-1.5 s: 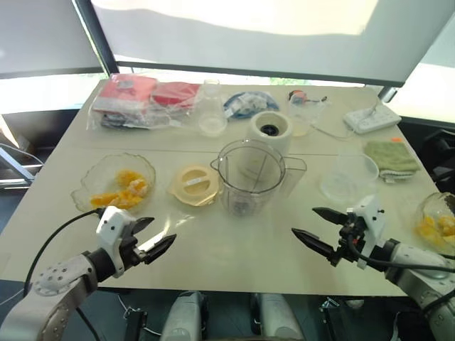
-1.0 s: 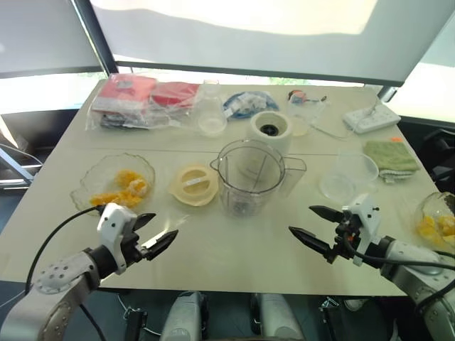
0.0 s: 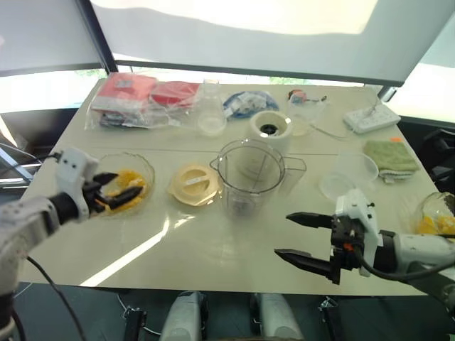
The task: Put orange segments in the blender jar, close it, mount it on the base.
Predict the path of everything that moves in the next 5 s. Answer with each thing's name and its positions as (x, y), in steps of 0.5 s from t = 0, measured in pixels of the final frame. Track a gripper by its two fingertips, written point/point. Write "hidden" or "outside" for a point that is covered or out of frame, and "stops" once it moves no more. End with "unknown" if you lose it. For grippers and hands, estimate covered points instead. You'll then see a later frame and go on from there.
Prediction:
orange segment: (137, 188) (138, 187) (139, 187) (141, 186) (141, 186) (139, 185) (117, 158) (163, 94) (246, 133) (252, 200) (248, 201)
left gripper: (119, 175)/(143, 188) (123, 177)/(144, 190) (128, 180)/(145, 193) (133, 181)/(147, 195) (136, 180)/(150, 192) (141, 184)/(147, 188) (119, 158)/(125, 163) (161, 94)/(170, 104) (244, 131)/(251, 143) (265, 156)/(258, 180) (287, 70)/(291, 101)
right gripper: (286, 217)/(274, 250) (282, 216)/(267, 247) (278, 215)/(260, 243) (277, 213)/(255, 240) (284, 207)/(263, 236) (285, 205)/(264, 235) (283, 208)/(262, 237) (317, 206)/(294, 228) (331, 206)/(302, 225) (337, 203)/(306, 221) (355, 200)/(321, 215)

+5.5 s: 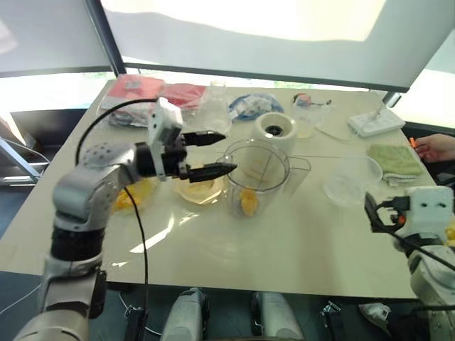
clear plastic cup: (354, 178) (350, 176) (348, 175) (348, 175) (349, 175) (349, 175) (351, 174) (348, 139) (316, 94) (298, 102) (290, 118)
left gripper: (226, 136)/(237, 166) (210, 151)/(222, 179) (197, 162)/(209, 190) (197, 162)/(209, 190) (197, 162)/(209, 190) (196, 162)/(208, 190) (192, 162)/(205, 191) (182, 154)/(195, 182) (174, 145)/(186, 172) (178, 145)/(189, 172) (182, 146)/(194, 173)
right gripper: (405, 192)/(367, 192) (400, 190)/(365, 193) (395, 189)/(363, 195) (390, 184)/(362, 191) (386, 180)/(362, 186) (381, 176)/(362, 182) (375, 174)/(365, 177) (373, 134)/(366, 138) (349, 82)/(342, 87) (326, 86)/(320, 92) (310, 100)/(306, 107)

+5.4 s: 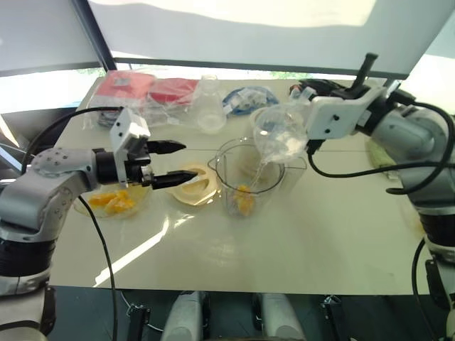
clear plastic cup: (284, 131) (320, 91) (375, 109) (371, 149) (359, 168) (357, 173) (352, 168) (354, 169) (357, 172) (360, 175) (364, 177)
left gripper: (186, 146)/(198, 173) (190, 148)/(202, 175) (197, 147)/(209, 174) (204, 151)/(216, 179) (206, 151)/(219, 179) (208, 150)/(220, 178) (208, 151)/(220, 178) (190, 148)/(202, 175) (169, 145)/(178, 171) (188, 149)/(193, 170) (196, 169)/(198, 189)
right gripper: (298, 112)/(294, 119) (347, 91)/(341, 94) (409, 114)/(402, 117) (396, 151)/(390, 153) (381, 168)/(374, 170) (377, 175)/(365, 177) (383, 178)/(356, 183) (393, 184)/(357, 187) (403, 191)/(359, 190) (380, 220)/(343, 235) (346, 183)/(312, 206)

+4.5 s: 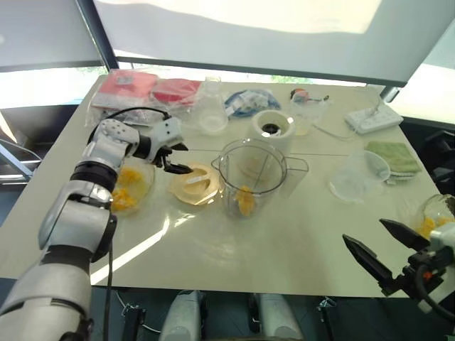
beige blender lid: (194, 185) (199, 183) (198, 184) (195, 154) (248, 123) (263, 135) (257, 153) (256, 159) (260, 155) (257, 167) (257, 167)
left gripper: (188, 149)/(193, 170) (196, 169)/(198, 189) (199, 178)/(200, 185) (196, 147)/(197, 155) (249, 114)/(249, 125) (266, 125)/(264, 137) (262, 143)/(258, 155) (262, 148)/(256, 160) (267, 146)/(260, 158) (262, 158)/(256, 169) (262, 159)/(256, 170)
right gripper: (380, 220)/(343, 235) (346, 183)/(312, 206) (334, 181)/(301, 203) (328, 183)/(295, 204) (323, 186)/(291, 204) (323, 182)/(290, 197) (319, 179)/(286, 193) (317, 178)/(284, 190) (317, 178)/(284, 190) (318, 179)/(284, 190) (311, 178)/(285, 187)

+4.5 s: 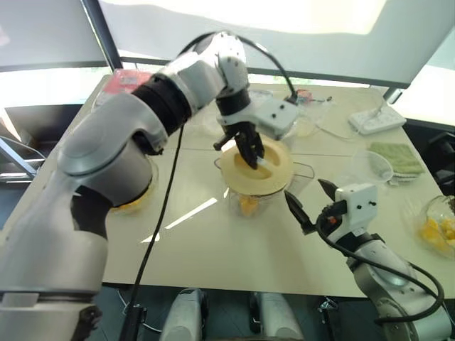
orange segment: (249, 202) (250, 203) (250, 203) (251, 203) (252, 205) (255, 207) (257, 210) (266, 199) (275, 188) (293, 166) (293, 117)
clear plastic cup: (364, 177) (365, 177) (365, 178) (365, 178) (365, 181) (365, 184) (369, 188) (369, 185) (369, 182) stops
beige blender lid: (257, 167) (257, 167) (257, 168) (258, 169) (259, 171) (261, 173) (264, 176) (281, 160) (298, 144) (331, 110) (328, 42)
clear blender jar: (257, 180) (257, 180) (258, 180) (258, 180) (259, 182) (261, 184) (263, 187) (276, 174) (290, 162) (318, 134) (312, 88)
left gripper: (262, 158)/(256, 169) (262, 159)/(256, 170) (262, 160)/(257, 171) (263, 161)/(259, 171) (263, 163)/(261, 173) (265, 166)/(264, 175) (267, 168)/(267, 177) (247, 151)/(254, 165) (226, 134)/(240, 154) (205, 127)/(225, 151) (202, 149)/(220, 172)
right gripper: (318, 179)/(284, 190) (311, 178)/(285, 187) (304, 176)/(286, 184) (298, 175)/(287, 181) (296, 178)/(289, 183) (296, 180)/(289, 184) (298, 181)/(291, 185) (316, 172)/(309, 177) (334, 163)/(326, 168) (367, 138)/(359, 143) (354, 79)/(346, 84)

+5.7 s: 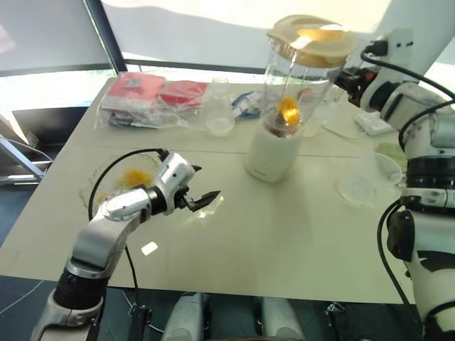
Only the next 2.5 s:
orange segment: (289, 111) (288, 119) (285, 122) stops
beige blender lid: (312, 40) (309, 54) (302, 58) stops
clear blender jar: (302, 85) (300, 93) (295, 95) stops
left gripper: (202, 168)/(220, 191) (213, 154)/(233, 179) (212, 160)/(232, 184) (212, 158)/(232, 183) (212, 163)/(231, 187) (210, 162)/(230, 185)
right gripper: (339, 72)/(332, 77) (334, 82)/(328, 87) (330, 84)/(323, 88) (334, 85)/(323, 89) (348, 85)/(322, 96) (356, 98)/(322, 110)

